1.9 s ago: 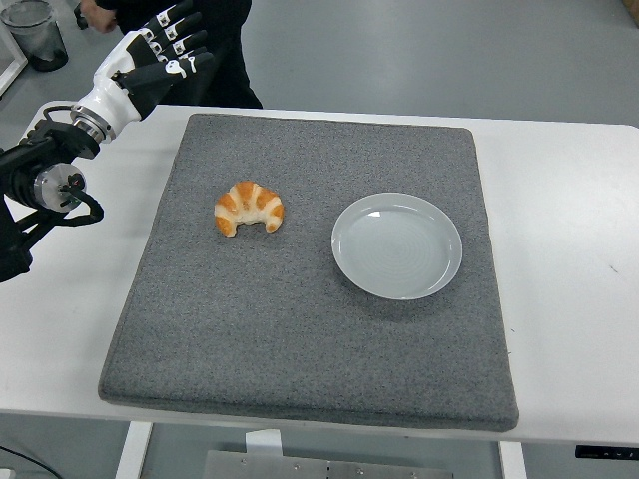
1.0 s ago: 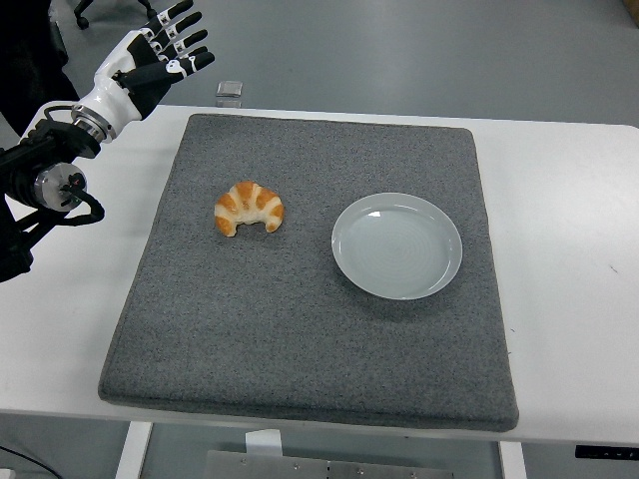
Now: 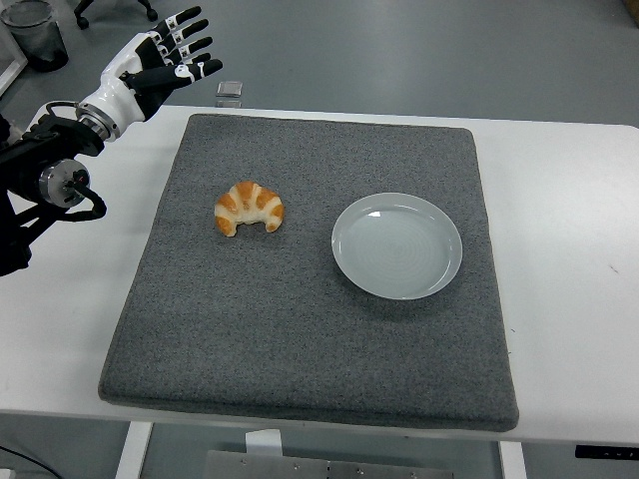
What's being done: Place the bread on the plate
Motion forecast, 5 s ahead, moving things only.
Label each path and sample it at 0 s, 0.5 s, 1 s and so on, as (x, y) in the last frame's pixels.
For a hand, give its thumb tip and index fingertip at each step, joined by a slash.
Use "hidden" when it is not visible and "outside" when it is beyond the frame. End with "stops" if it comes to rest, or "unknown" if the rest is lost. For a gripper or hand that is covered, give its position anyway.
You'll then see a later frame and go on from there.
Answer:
croissant: (249, 207) (249, 207) (249, 207) (249, 207) (249, 207) (249, 207) (249, 207) (249, 207) (248, 207) (245, 190) (232, 132)
black and white robot hand: (222, 64)/(201, 9) (264, 101)/(254, 23) (260, 180)/(279, 103) (248, 214)/(279, 140) (252, 227)/(280, 159) (260, 230)/(282, 162) (261, 229)/(281, 166) (263, 225)/(278, 187) (262, 222)/(277, 194) (259, 206)/(275, 179) (245, 149)/(265, 122)

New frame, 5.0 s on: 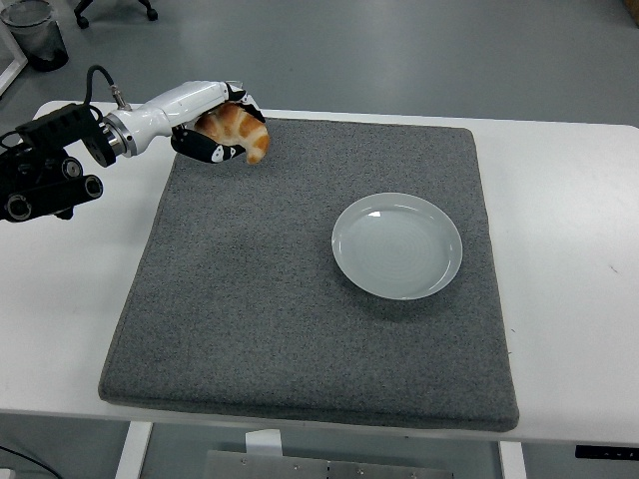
croissant: (232, 132) (224, 81) (260, 54) (341, 111) (386, 173) (392, 220) (394, 241) (388, 248) (383, 246) (381, 244) (382, 238)
black and white robot hand: (245, 149)/(265, 122) (240, 99)/(260, 71) (275, 75)/(300, 46) (352, 130)/(382, 105) (394, 188)/(425, 168) (398, 232)/(427, 215) (400, 253)/(428, 235) (395, 261)/(422, 242) (391, 258)/(416, 239) (389, 256)/(414, 236) (391, 250)/(417, 228)

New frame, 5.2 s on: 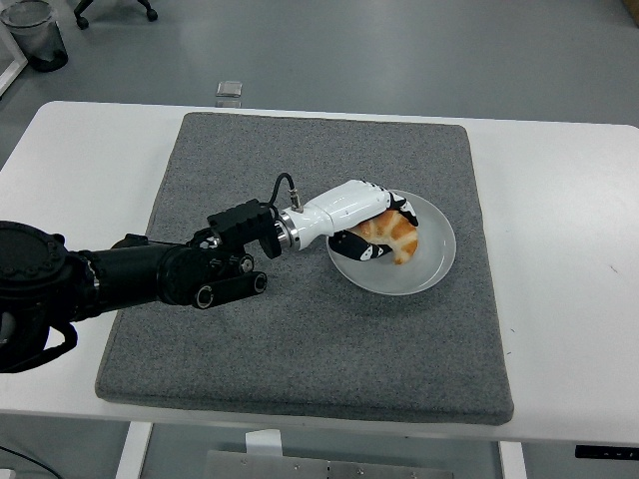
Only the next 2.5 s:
black and white robot hand: (391, 249)/(417, 226) (390, 249)/(422, 215) (392, 248)/(423, 209) (399, 246)/(431, 195) (398, 185)/(415, 115) (352, 84)/(349, 27)

